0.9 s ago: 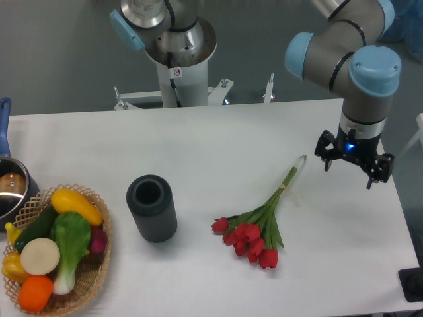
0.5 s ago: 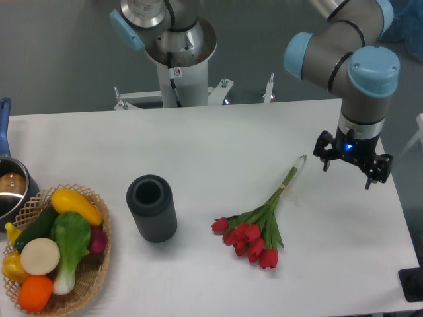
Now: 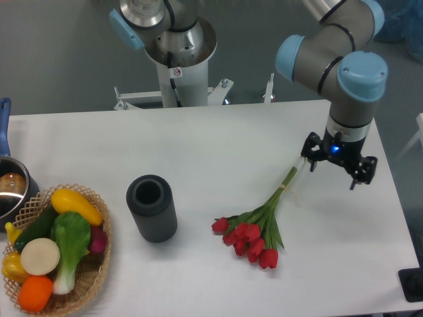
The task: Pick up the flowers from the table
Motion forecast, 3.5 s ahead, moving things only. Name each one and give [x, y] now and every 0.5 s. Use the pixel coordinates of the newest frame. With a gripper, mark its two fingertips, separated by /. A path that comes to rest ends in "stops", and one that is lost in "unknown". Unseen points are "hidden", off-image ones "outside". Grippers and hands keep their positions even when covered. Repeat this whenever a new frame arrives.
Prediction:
red tulip bouquet: [260, 219] [260, 219] [260, 219] [260, 219] [261, 220] [265, 221] [282, 215] [307, 209]
gripper: [351, 185]/[315, 169] [326, 188]/[292, 171] [310, 195]/[277, 176] [289, 214]/[259, 194] [278, 225]/[250, 207] [266, 217]/[266, 216] [285, 208]/[285, 208] [307, 203]/[307, 203]

